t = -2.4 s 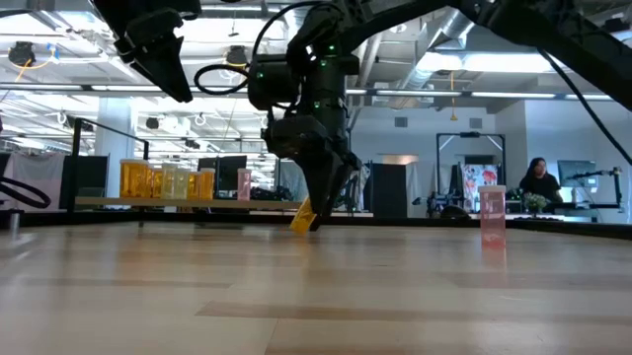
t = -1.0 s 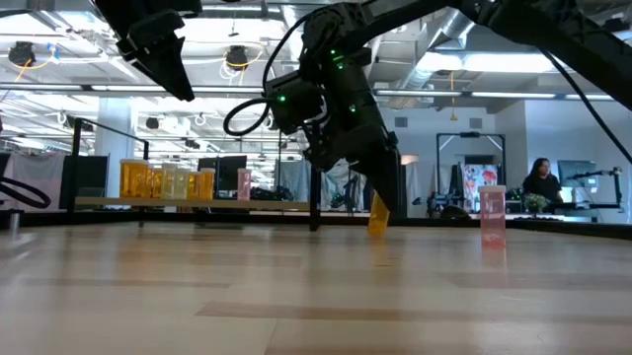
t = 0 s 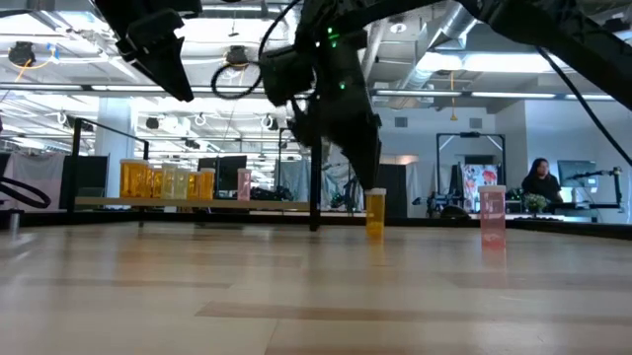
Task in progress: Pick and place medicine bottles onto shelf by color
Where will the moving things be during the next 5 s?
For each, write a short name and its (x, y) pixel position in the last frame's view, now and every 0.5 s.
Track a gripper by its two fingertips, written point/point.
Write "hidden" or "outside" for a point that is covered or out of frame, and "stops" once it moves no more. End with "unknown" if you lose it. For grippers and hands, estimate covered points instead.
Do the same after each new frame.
orange pill bottle: (375, 213) (373, 213) (372, 213) (372, 213) (372, 213) (372, 213) (372, 206) (371, 198) (370, 189) (312, 185) (255, 182)
robot's left gripper: (184, 99)/(190, 101) (204, 90)/(210, 89) (289, 88)/(292, 85) (362, 127)/(366, 126) (375, 180)/(384, 179) (378, 189)/(388, 187) (373, 197)/(383, 197) (379, 197)/(384, 196) (375, 174)/(379, 171) (321, 153)/(324, 150) (237, 152)/(242, 152)
robot's right gripper: (379, 190)/(381, 193) (411, 80)/(413, 91) (487, 69)/(493, 78) (515, 117)/(515, 122) (518, 140)/(525, 145) (520, 150)/(529, 155) stops

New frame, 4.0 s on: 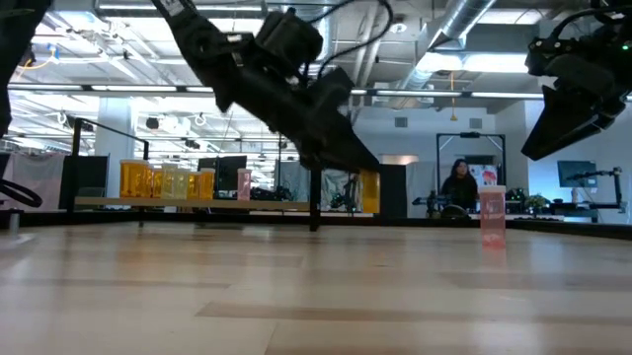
orange pill bottle: (370, 189) (312, 185) (255, 182) (207, 179) (202, 181) stops
robot's left gripper: (375, 174)/(379, 171) (321, 153)/(324, 150) (237, 152)/(242, 152) (209, 165)/(218, 165) (199, 171)/(208, 171) (198, 169)/(212, 170) (205, 159)/(224, 159) (244, 120)/(258, 114) (284, 58)/(287, 41) (285, 55)/(287, 36) (285, 52)/(288, 34)
robot's right gripper: (523, 152)/(531, 157) (523, 152)/(531, 157) (523, 152)/(531, 157) (522, 152)/(530, 157) (522, 152)/(530, 157) (522, 152)/(530, 157) (522, 152)/(530, 157) (522, 152)/(530, 157) (522, 152)/(530, 157) (523, 152)/(529, 156) (461, 98)/(473, 118)

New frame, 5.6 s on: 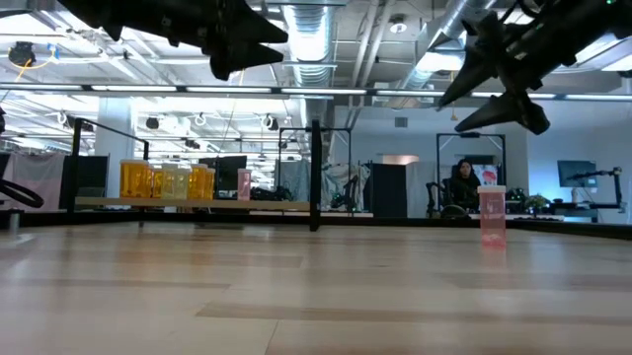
pink pill bottle: (493, 217) (493, 217) (493, 217) (491, 214) (461, 185) (395, 122) (336, 112) (295, 127) (257, 139) (241, 141) (240, 138)
robot's left gripper: (284, 57)/(288, 40) (281, 67)/(285, 51) (280, 69)/(284, 53) (280, 70)/(284, 54) (278, 72)/(283, 58) (276, 79)/(282, 64) (246, 92)/(251, 77) (213, 111)/(219, 97) (189, 99)/(195, 85) (181, 90)/(187, 75) (180, 90)/(186, 75)
robot's right gripper: (438, 102)/(455, 129) (455, 138)/(473, 164) (470, 179)/(484, 199) (486, 208)/(494, 219) (485, 203)/(489, 209) (396, 105)/(399, 116) (332, 105)/(338, 113) (283, 124)/(291, 129) (246, 134)/(255, 137) (236, 142)/(247, 145) (228, 131)/(238, 134)

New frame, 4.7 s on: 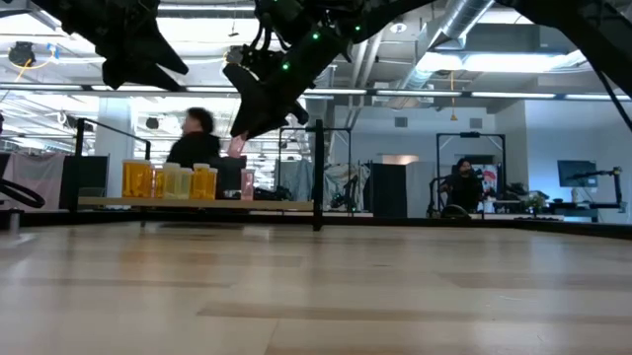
pink pill bottle: (240, 139) (241, 137) (242, 141) (245, 162) (248, 189) (250, 210) stops
robot's left gripper: (180, 89)/(187, 74) (180, 90)/(186, 75) (177, 93)/(184, 78) (172, 99)/(179, 85) (167, 111)/(175, 99) (168, 111)/(176, 99) (167, 111)/(176, 99) (163, 124)/(172, 113) (186, 100)/(192, 86) (188, 97)/(195, 82) (198, 91)/(205, 75)
robot's right gripper: (231, 136)/(241, 139) (230, 130)/(239, 132) (225, 127)/(237, 133) (247, 160)/(260, 164) (239, 213)/(253, 215) (237, 216)/(256, 219) (256, 213)/(281, 217) (303, 190)/(318, 191) (364, 156)/(366, 144) (450, 165)/(458, 159) (443, 153)/(450, 160)

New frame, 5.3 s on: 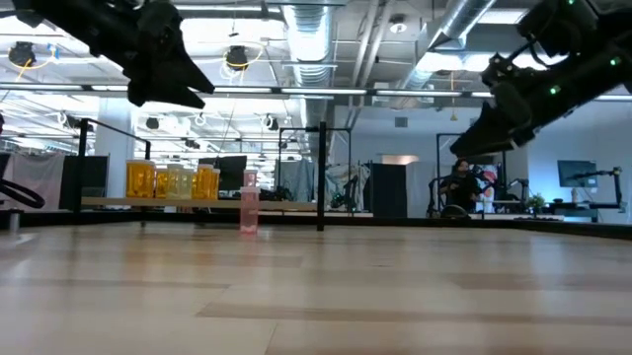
pink pill bottle: (250, 210) (250, 210) (250, 210) (250, 210) (250, 210) (250, 210) (250, 210) (249, 210) (249, 210) (251, 207) (274, 175)
robot's left gripper: (205, 105)/(213, 92) (215, 122)/(225, 110) (221, 116)/(230, 102) (229, 105)/(232, 95) (248, 102)/(249, 92) (256, 156)/(263, 153) (251, 180)/(260, 178) (249, 190)/(262, 190) (249, 198)/(260, 200) (255, 199)/(259, 199) (277, 163)/(283, 161)
robot's right gripper: (449, 149)/(456, 154) (460, 168)/(465, 172) (458, 160)/(463, 166) (464, 176)/(470, 181) (465, 177)/(471, 182) stops

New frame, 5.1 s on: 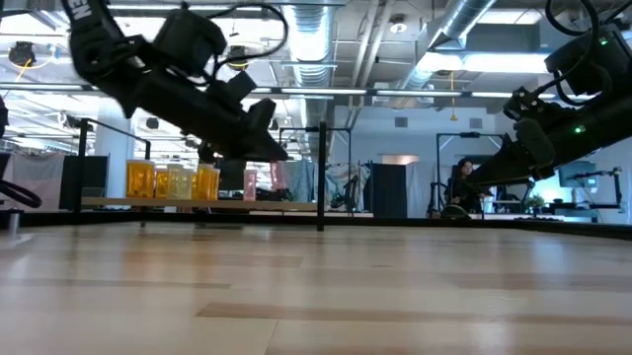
pink pill bottle: (278, 171) (257, 176) (245, 181) stops
robot's left gripper: (278, 161)/(285, 159) (260, 167)/(269, 166) (240, 173)/(249, 173) (238, 175)/(248, 175) (238, 175)/(248, 175) (238, 174)/(250, 174) (238, 173)/(255, 172) (245, 129)/(261, 127) (240, 118)/(253, 116) (224, 146)/(236, 145) (213, 151)/(224, 150)

